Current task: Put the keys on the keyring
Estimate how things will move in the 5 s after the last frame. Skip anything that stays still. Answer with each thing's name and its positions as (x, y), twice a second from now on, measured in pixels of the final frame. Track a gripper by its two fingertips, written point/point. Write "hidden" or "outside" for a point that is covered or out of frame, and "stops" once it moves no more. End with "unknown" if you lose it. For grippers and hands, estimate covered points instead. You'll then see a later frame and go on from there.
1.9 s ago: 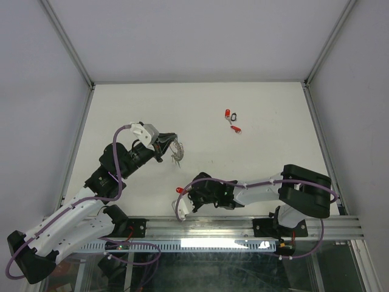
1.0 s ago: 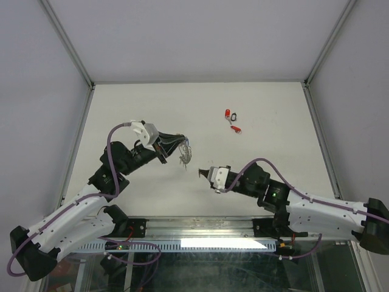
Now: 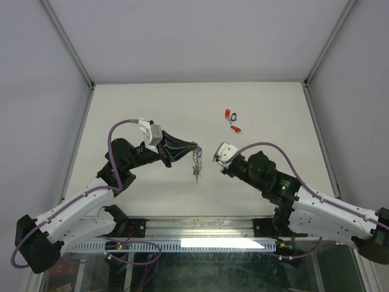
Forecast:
large keyring with clips and tagged keys: (198, 161) (196, 160) (199, 168) (199, 170) (199, 170) (200, 171) (203, 167) (205, 170) (207, 170) (206, 170) (204, 165)
key with red tag: (213, 159) (216, 181) (213, 182) stops
robot's left gripper: (196, 144)/(197, 145) (197, 145)/(197, 146) (199, 150)/(199, 151) (201, 155)/(201, 156) (202, 157)/(202, 158) (202, 157)/(202, 158) (201, 148)/(201, 159) (202, 150)/(203, 160) (206, 156)/(207, 163) (208, 160)/(208, 161) (205, 156)/(205, 157)
robot's right gripper: (215, 155)/(215, 155) (217, 172)/(219, 170) (215, 154)/(218, 148) (203, 163)/(205, 155) (200, 163)/(201, 158) (201, 160)/(201, 160) (207, 153)/(207, 153) (211, 154)/(211, 154) (209, 158)/(209, 158) (209, 160)/(209, 160) (217, 158)/(219, 151)

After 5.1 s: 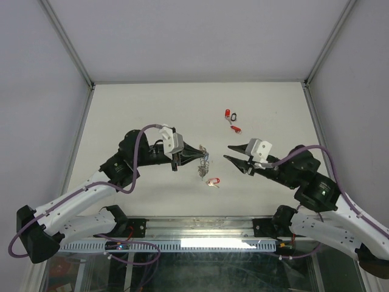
large keyring with clips and tagged keys: (204, 162) (203, 166) (201, 167) (200, 169) (198, 171) (208, 167) (220, 164) (231, 167) (235, 170) stops
robot's left gripper: (204, 154)/(205, 155) (201, 152)/(201, 153) (200, 154)/(200, 155) (201, 158)/(201, 159) (201, 159)/(201, 160) (202, 154)/(202, 162) (202, 138)/(207, 148) (203, 168)/(211, 179) (203, 173)/(209, 187) (202, 179)/(203, 191) (206, 179)/(207, 187)
robot's right gripper: (223, 154)/(227, 147) (223, 154)/(226, 147) (206, 159)/(207, 155) (201, 160)/(202, 155) (199, 161)/(200, 160) (202, 161)/(202, 161) (228, 156)/(228, 156) (240, 160)/(240, 160) stops

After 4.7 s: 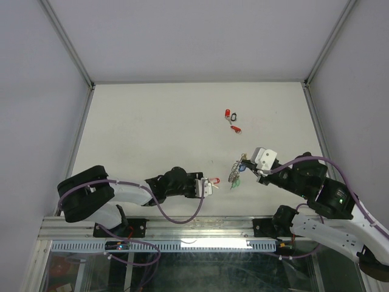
large keyring with clips and tagged keys: (237, 170) (238, 169) (236, 172) (237, 172) (228, 180) (216, 188) (210, 189) (206, 190) stops
key with red tag: (213, 182) (213, 182) (214, 182) (209, 177) (205, 174) (201, 173) (202, 177) (203, 180) stops
robot's left gripper: (204, 178)/(205, 189) (207, 179)/(208, 185) (209, 180)/(209, 182) (209, 177)/(209, 177) (206, 166)/(206, 167) (201, 170)/(201, 171) (202, 178)/(202, 179) stops
robot's right gripper: (241, 161)/(241, 161) (242, 161)/(242, 161) (242, 161)/(242, 161) (243, 162)/(243, 162) (236, 169)/(236, 169) (218, 179)/(218, 179) (210, 180)/(210, 180) stops

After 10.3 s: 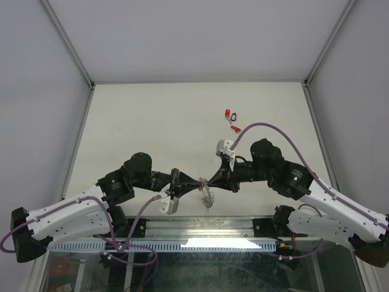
large keyring with clips and tagged keys: (207, 192) (207, 184) (205, 186) (208, 178) (207, 192) (209, 188) stops
key with red tag: (202, 186) (202, 183) (200, 174) (195, 172) (198, 177) (203, 178) stops
robot's left gripper: (202, 185)/(202, 186) (203, 182)/(203, 182) (200, 169)/(200, 170) (195, 169)/(195, 170) (197, 173)/(197, 174) (202, 177)/(202, 177) (202, 176)/(202, 177) (204, 177)/(204, 178) stops
robot's right gripper: (208, 183)/(208, 183) (209, 177)/(209, 177) (209, 175)/(209, 175) (210, 171)/(210, 171) (210, 180)/(210, 180) stops

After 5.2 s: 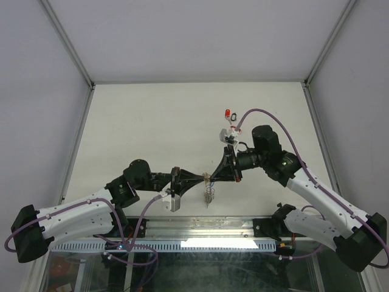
large keyring with clips and tagged keys: (208, 189) (209, 189) (209, 187) (208, 185) (208, 185) (210, 179) (213, 171) (213, 174) (213, 178) stops
key with red tag: (205, 179) (205, 179) (204, 179) (203, 176) (195, 171) (185, 170) (184, 170) (184, 170) (184, 170) hidden hidden
robot's left gripper: (204, 179)/(204, 179) (204, 179)/(204, 180) (204, 179)/(204, 180) (204, 174)/(204, 174) (193, 153)/(201, 174) (204, 164)/(206, 172) (205, 162)/(208, 172) (205, 160)/(207, 169) (210, 166)/(211, 175) (211, 167)/(212, 175) (214, 171)/(214, 172)
robot's right gripper: (210, 179)/(210, 179) (209, 177)/(209, 177) (209, 175)/(209, 175) (209, 173)/(209, 173) (210, 171)/(210, 171) (213, 166)/(213, 166) (214, 158)/(214, 158) (215, 165)/(215, 165) stops

